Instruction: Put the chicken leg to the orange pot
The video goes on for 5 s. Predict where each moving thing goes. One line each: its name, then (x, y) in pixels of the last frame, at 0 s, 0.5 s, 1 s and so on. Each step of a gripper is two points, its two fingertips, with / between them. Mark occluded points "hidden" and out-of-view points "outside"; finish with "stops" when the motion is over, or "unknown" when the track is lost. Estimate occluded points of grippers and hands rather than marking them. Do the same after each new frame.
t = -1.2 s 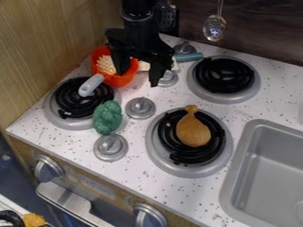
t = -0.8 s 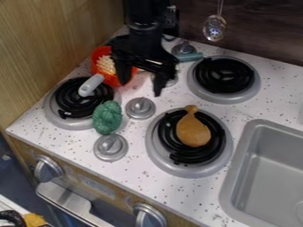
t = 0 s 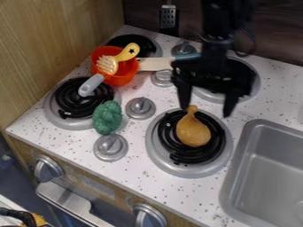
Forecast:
toy chicken leg: (193, 128) (193, 128) (193, 128) (195, 128) (197, 127) (198, 127) (194, 119) (185, 102) (176, 84) (153, 61) (138, 56)
black robot gripper: (184, 109)/(226, 117) (186, 122)/(227, 128) (190, 125)/(230, 132) (187, 130)/(225, 138) (181, 134)/(217, 144) (178, 136)/(215, 146) (175, 128)/(211, 137) (166, 109)/(200, 117) (158, 90)/(189, 97) (137, 65)/(166, 74) (122, 59)/(149, 68)

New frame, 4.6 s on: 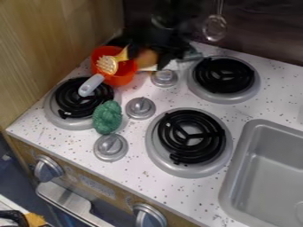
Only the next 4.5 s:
toy chicken leg: (147, 56) (136, 56) (129, 55) (127, 55) (127, 57) (126, 58) (124, 61) (126, 61) (127, 61) (128, 61)
yellow dish brush: (116, 59) (116, 59) (116, 59) (116, 60) (115, 60) (114, 59) (110, 59) (112, 59) (113, 58) (114, 58)
black robot gripper: (131, 59)/(160, 69) (120, 59)/(147, 67) (114, 58)/(140, 65) (111, 59)/(138, 65) (111, 61)/(139, 66) (109, 62)/(140, 68) (106, 65)/(136, 71) (106, 62)/(139, 68) (107, 60)/(141, 66) (107, 58)/(143, 64)

